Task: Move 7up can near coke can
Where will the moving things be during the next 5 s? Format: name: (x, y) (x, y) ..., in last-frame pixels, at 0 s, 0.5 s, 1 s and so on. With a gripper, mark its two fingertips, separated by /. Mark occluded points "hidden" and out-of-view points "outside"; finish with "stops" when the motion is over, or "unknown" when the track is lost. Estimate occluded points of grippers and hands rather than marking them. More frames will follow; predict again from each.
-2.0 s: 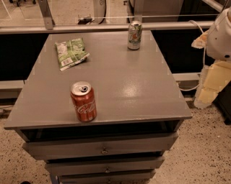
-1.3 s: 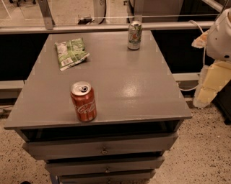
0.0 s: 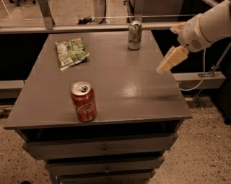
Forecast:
robot gripper: (160, 71)/(171, 29) (147, 59)/(163, 23) (141, 56)/(158, 23) (135, 54)/(154, 25) (127, 51)/(148, 27) (124, 48)/(142, 27) (123, 44)/(138, 27) (126, 39)/(132, 29) (127, 37)/(132, 28) (129, 35)/(134, 27) (129, 34)/(134, 26)

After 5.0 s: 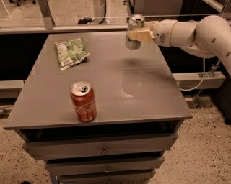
silver 7up can: (135, 32) (129, 38) (124, 47) (123, 63) (125, 76) (121, 84) (116, 88) (111, 89) (106, 90) stops
robot gripper: (129, 34)/(134, 26) (123, 41)/(128, 31) (118, 50)/(124, 40) (118, 67)/(123, 55) (120, 80)/(125, 67) (118, 89)/(121, 74) (113, 94)/(116, 79) (107, 96)/(110, 80) (103, 97)/(105, 82) (102, 98)/(105, 82) (106, 103)/(108, 76)

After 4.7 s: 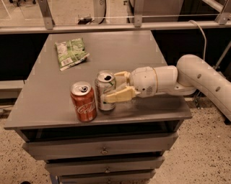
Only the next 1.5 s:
robot gripper: (102, 98)/(105, 82) (108, 105)/(109, 73) (118, 104)/(117, 65) (126, 101)/(123, 60)

